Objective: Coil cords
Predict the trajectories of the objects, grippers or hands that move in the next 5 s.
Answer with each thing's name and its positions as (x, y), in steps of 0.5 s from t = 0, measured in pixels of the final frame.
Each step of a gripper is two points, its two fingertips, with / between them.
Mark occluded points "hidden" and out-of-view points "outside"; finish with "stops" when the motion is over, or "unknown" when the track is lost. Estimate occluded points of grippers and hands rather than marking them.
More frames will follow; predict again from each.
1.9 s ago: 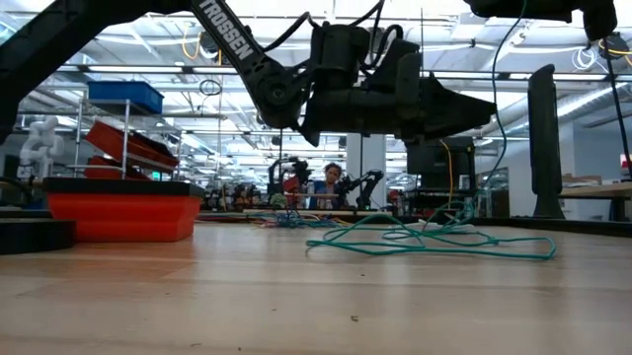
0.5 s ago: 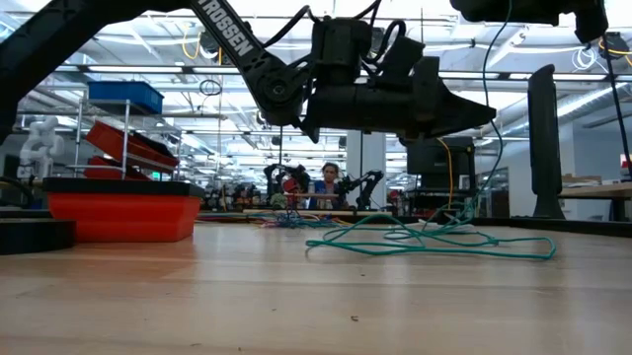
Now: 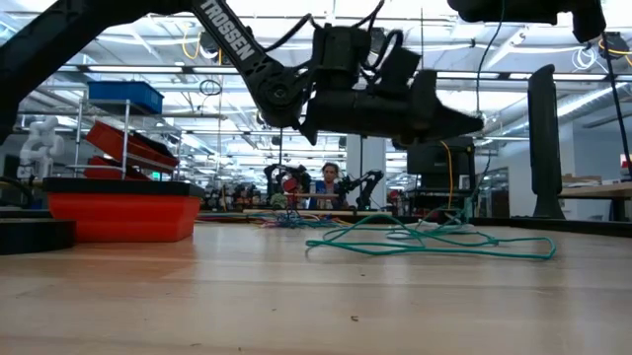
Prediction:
green cord: (445, 218) (433, 222) (428, 220) (424, 222) (421, 223) (421, 222) (423, 220) (426, 219) (428, 217) stops
black spool: (480, 0) (468, 9) (474, 47) (467, 73) (461, 95) (454, 104) (447, 107) (438, 87) (431, 69) (432, 59) (434, 33)
robot's left gripper: (483, 123)/(483, 123) (437, 136)/(437, 136) (415, 110)/(415, 110) (413, 101)/(413, 101) (401, 116)/(401, 116) (400, 115)/(400, 115) (418, 96)/(418, 96) (443, 64)/(443, 64) (451, 55)/(451, 55) (451, 82)/(451, 81) (450, 82)/(454, 78)
robot's right gripper: (483, 15)/(483, 15) (477, 31)/(477, 31) (485, 72)/(485, 72) (484, 112)/(484, 112) (477, 108)/(477, 108) (471, 118)/(471, 118) (463, 118)/(463, 118) (451, 96)/(451, 96) (443, 88)/(443, 88) (438, 80)/(438, 80) (442, 57)/(442, 57)

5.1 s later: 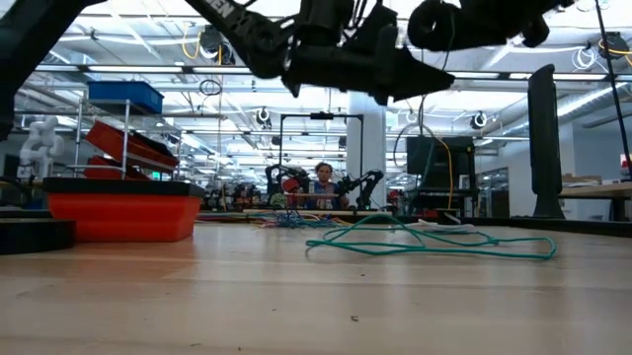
black spool: (434, 26) (450, 0) (462, 0) (461, 0) (461, 0) (460, 0) (458, 0) (456, 20) (470, 86) (465, 99) (464, 108)
robot's left gripper: (450, 81)/(454, 77) (446, 74)/(444, 69) (445, 86)/(439, 83) (436, 65)/(426, 59) (455, 59)/(448, 52) (461, 70)/(459, 66) (452, 90)/(452, 90) (433, 106)/(433, 106) (432, 102)/(432, 102) (444, 114)/(444, 114) (428, 129)/(428, 129)
robot's right gripper: (443, 49)/(443, 49) (451, 13)/(451, 13) outside (458, 1)/(458, 1) (458, 1)/(458, 1) (456, 2)/(456, 2) outside (463, 45)/(463, 45) (484, 104)/(484, 104) (477, 125)/(477, 125) (479, 116)/(479, 116)

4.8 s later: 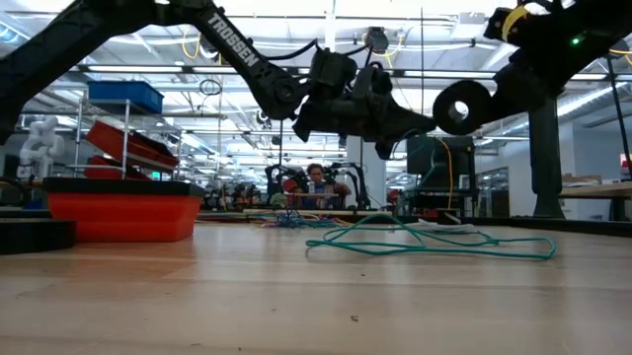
green cord: (428, 223) (426, 222) (426, 220) (428, 220) (430, 219) (432, 218) (433, 216) (436, 215) (437, 215) stops
black spool: (461, 107) (466, 109) (459, 114) (442, 117) (439, 110) (449, 90) (456, 73) (461, 62) (467, 52) stops
robot's left gripper: (436, 124)/(436, 123) (422, 113)/(422, 113) (426, 96)/(426, 96) (439, 97)/(439, 96) (452, 96)/(452, 94) (463, 82)/(464, 81) (469, 69)/(471, 68) (478, 62)/(479, 61) (480, 80)/(482, 79) (488, 70)/(490, 69) (493, 77)/(495, 76)
robot's right gripper: (477, 121)/(477, 121) (484, 123)/(484, 123) (478, 127)/(478, 127) (459, 131)/(459, 131) (450, 126)/(450, 126) (451, 108)/(451, 108) (457, 91)/(457, 91) (460, 81)/(460, 81) (462, 78)/(462, 78) (464, 71)/(464, 71) (465, 68)/(465, 68)

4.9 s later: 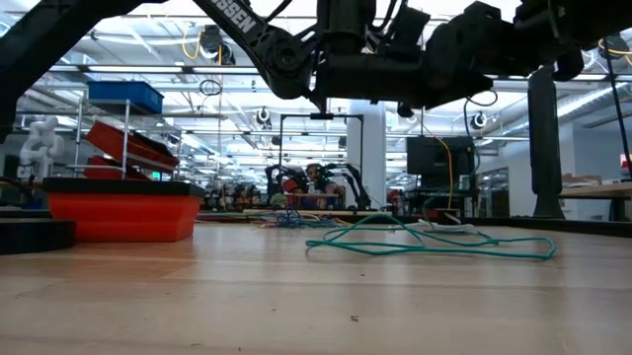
black spool: (465, 47) (464, 48) (464, 48) (466, 44) (474, 32) (491, 11) (496, 3) stops
robot's left gripper: (493, 81)/(495, 80) (491, 76)/(493, 74) (489, 76)/(492, 75) (490, 79)/(492, 78) (496, 91)/(498, 91) (490, 85)/(491, 84) (493, 72)/(493, 71) (492, 81)/(494, 73) (502, 81)/(508, 67) (515, 80)/(523, 68) (527, 75)/(527, 74)
robot's right gripper: (465, 69)/(465, 69) (465, 68)/(465, 68) (465, 68)/(465, 68) (465, 68)/(465, 68) (467, 61)/(467, 61) (483, 33)/(483, 33) (486, 26)/(486, 26) (489, 22)/(489, 22) stops

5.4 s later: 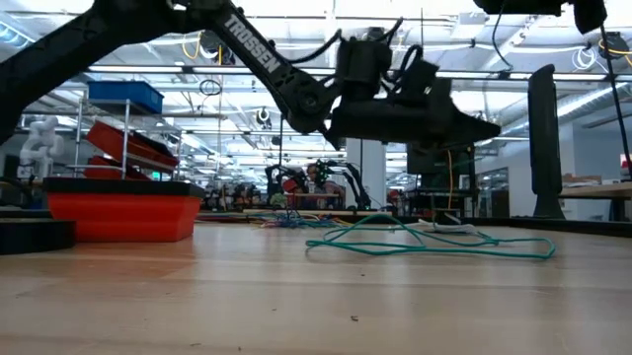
green cord: (444, 214) (439, 217) (433, 219) (432, 219) (430, 220) (429, 219) (428, 219) (427, 218) (426, 216) stops
black spool: (504, 0) (502, 0) (515, 22) (516, 59) (518, 97) (509, 115) (483, 105) (456, 94) (440, 82) (438, 68) (432, 60)
robot's left gripper: (504, 127)/(505, 127) (475, 146)/(475, 146) (445, 146)/(445, 145) (429, 148)/(429, 148) (433, 139)/(433, 139) (436, 96)/(436, 96) (453, 63)/(453, 63) (462, 67)/(462, 67) (459, 81)/(459, 81) (452, 58)/(452, 58) (451, 58)/(451, 58)
robot's right gripper: (487, 9)/(487, 9) (489, 11)/(489, 11) (509, 53)/(509, 53) (531, 95)/(531, 95) (537, 126)/(537, 126) (521, 137)/(521, 137) (480, 117)/(480, 117) (445, 102)/(445, 102) (446, 101)/(446, 101) (442, 87)/(442, 87) (431, 87)/(431, 87)

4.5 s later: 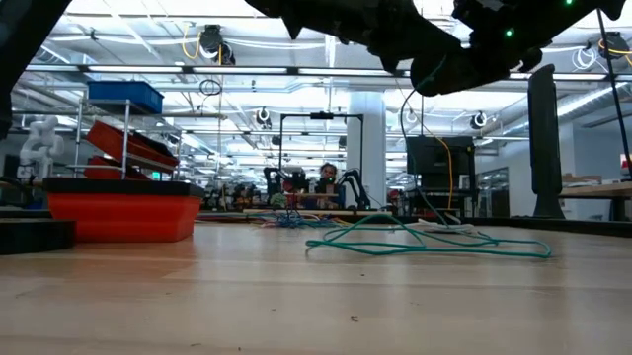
green cord: (426, 215) (422, 216) (418, 216) (414, 217) (413, 216) (413, 215) (412, 215) (410, 216) stops
black spool: (438, 68) (432, 60) (426, 52) (420, 44) (416, 40) (413, 36) (407, 32) (396, 28) (392, 25) (394, 21) (399, 20)
robot's left gripper: (452, 58)/(452, 58) (451, 58)/(451, 58) (436, 64)/(436, 64) (414, 90)/(414, 90) (421, 60)/(421, 60) (412, 46)/(412, 46) (424, 27)/(425, 27) (421, 51)/(421, 51) (414, 60)/(414, 60) (395, 77)/(395, 77) (392, 89)/(392, 90)
robot's right gripper: (442, 87)/(442, 87) (431, 87)/(431, 87) (427, 86)/(427, 86) (421, 70)/(421, 70) (420, 68)/(420, 68) (417, 61)/(417, 61) (406, 62)/(406, 62) (392, 50)/(392, 50) (392, 50)/(392, 50) (396, 47)/(396, 47) (409, 43)/(409, 43)

